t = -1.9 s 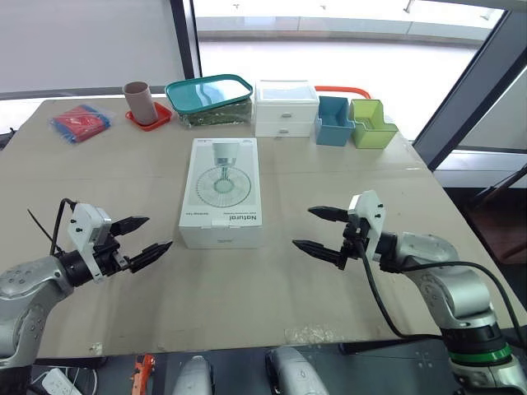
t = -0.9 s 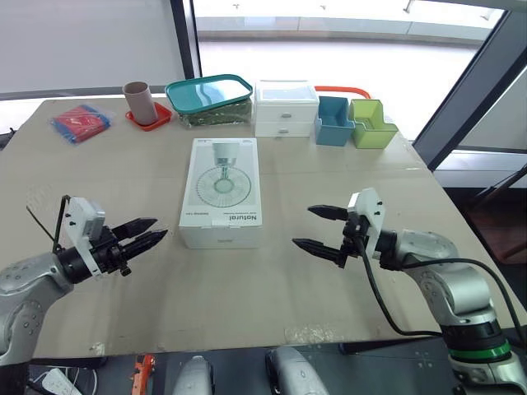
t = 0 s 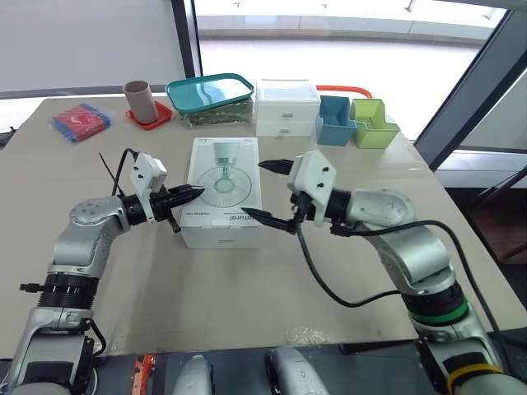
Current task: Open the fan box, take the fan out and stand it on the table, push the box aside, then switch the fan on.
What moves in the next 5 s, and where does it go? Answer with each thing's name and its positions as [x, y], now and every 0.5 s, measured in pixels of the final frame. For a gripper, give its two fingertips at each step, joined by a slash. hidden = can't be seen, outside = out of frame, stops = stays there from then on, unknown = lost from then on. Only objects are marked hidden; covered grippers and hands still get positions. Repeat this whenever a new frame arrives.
right gripper: [258, 164]/[240, 208] [232, 181]/[222, 225] [224, 187]/[217, 230] [226, 184]/[217, 228] [227, 182]/[218, 225] [234, 174]/[223, 215] [257, 160]/[243, 193] [271, 162]/[254, 192] [268, 190]/[254, 223] [263, 215]/[250, 251] [261, 233]/[253, 271]

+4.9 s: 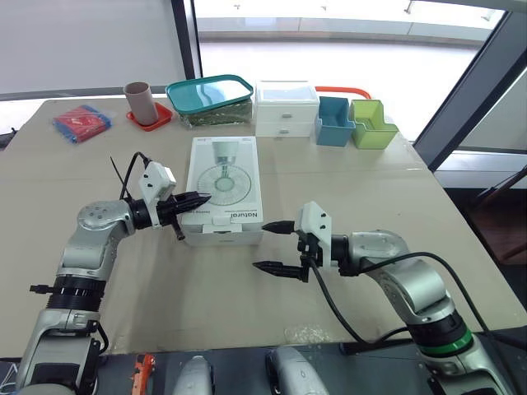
white cardboard fan box: [222, 193] [223, 210] stops
left gripper: [211, 193]/[212, 196] [210, 193]/[211, 196] [211, 193]/[212, 196] [209, 193]/[210, 195] [204, 195]/[204, 198] [195, 195]/[196, 198] [184, 191]/[184, 193] [183, 177]/[184, 180] [191, 183]/[191, 186] [199, 199]/[199, 201] [198, 197]/[198, 200]
right gripper: [261, 227]/[252, 264] [260, 258]/[259, 300] [273, 255]/[268, 291] [258, 249]/[250, 285] [253, 235]/[247, 270] [249, 221]/[242, 254] [245, 207]/[234, 235] [243, 206]/[231, 233] [244, 207]/[231, 235] [244, 209]/[231, 237] [236, 218]/[225, 250]

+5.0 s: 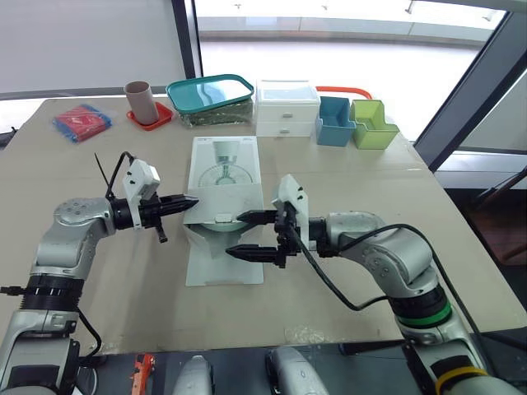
left gripper: [198, 197]/[198, 200] [200, 197]/[200, 199] [202, 196]/[202, 199] [203, 196]/[203, 198] [204, 195]/[204, 198] [205, 195]/[205, 198] [205, 195]/[205, 197] [205, 195]/[205, 197] [204, 195]/[204, 197] [197, 176]/[197, 179] [197, 183]/[198, 186]
right gripper: [236, 218]/[225, 250] [249, 223]/[238, 255] [261, 229]/[251, 260] [269, 231]/[259, 262] [269, 227]/[259, 258] [270, 223]/[259, 255] [273, 205]/[260, 236] [244, 211]/[233, 244] [244, 207]/[233, 237] stops

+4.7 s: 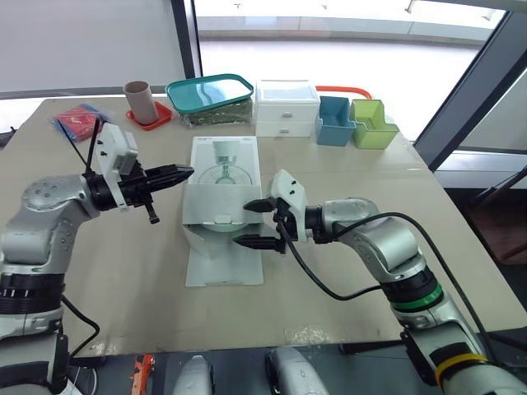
left gripper: [194, 169]/[194, 171] [199, 192]/[200, 195] [205, 216]/[205, 219] [200, 231]/[200, 234] [188, 241]/[187, 244] [169, 246]/[168, 248] [160, 232]/[160, 235] [172, 216]/[172, 219] [183, 212]/[183, 214] [179, 210]/[179, 212] [166, 199]/[166, 202]
right gripper: [243, 207]/[232, 239] [241, 210]/[234, 233] [238, 214]/[235, 227] [236, 216]/[235, 223] [235, 216]/[235, 220] stops

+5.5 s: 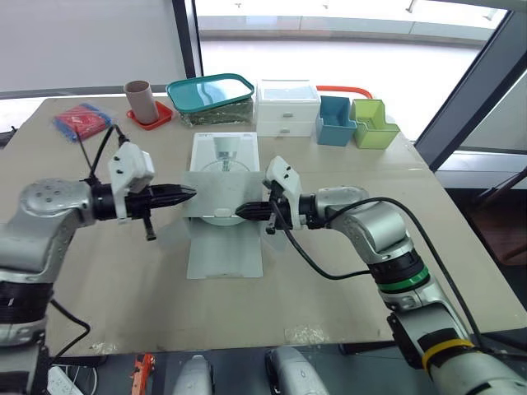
left gripper: [196, 190]/[196, 193] [202, 190]/[202, 193] [206, 190]/[206, 193] [207, 193]/[207, 195] [196, 199]/[196, 202] [203, 235]/[203, 238] [209, 271]/[210, 273] [213, 261]/[213, 264] [216, 242]/[216, 245] [221, 231]/[221, 235] [225, 222]/[225, 225]
right gripper: [235, 211]/[235, 213] [237, 212]/[237, 215] [244, 214]/[244, 216] [249, 192]/[249, 194] [245, 196]/[245, 198] [244, 196]/[244, 198] stops

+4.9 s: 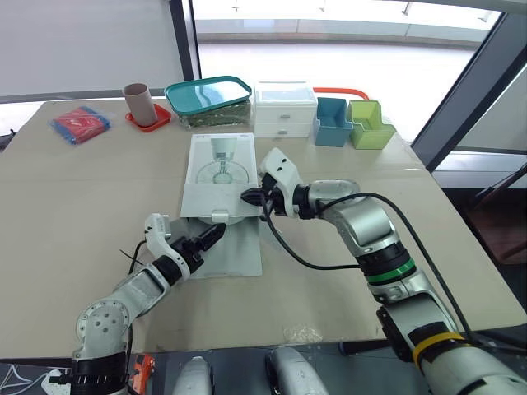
left gripper: [225, 223]/[225, 226] [226, 219]/[226, 222] [230, 218]/[230, 221] [231, 222]/[231, 225] [233, 224]/[232, 228] [232, 221]/[232, 224] [232, 226]/[232, 229] [238, 238]/[238, 241] [242, 235]/[235, 248] [240, 230]/[227, 252] [236, 227]/[224, 251]

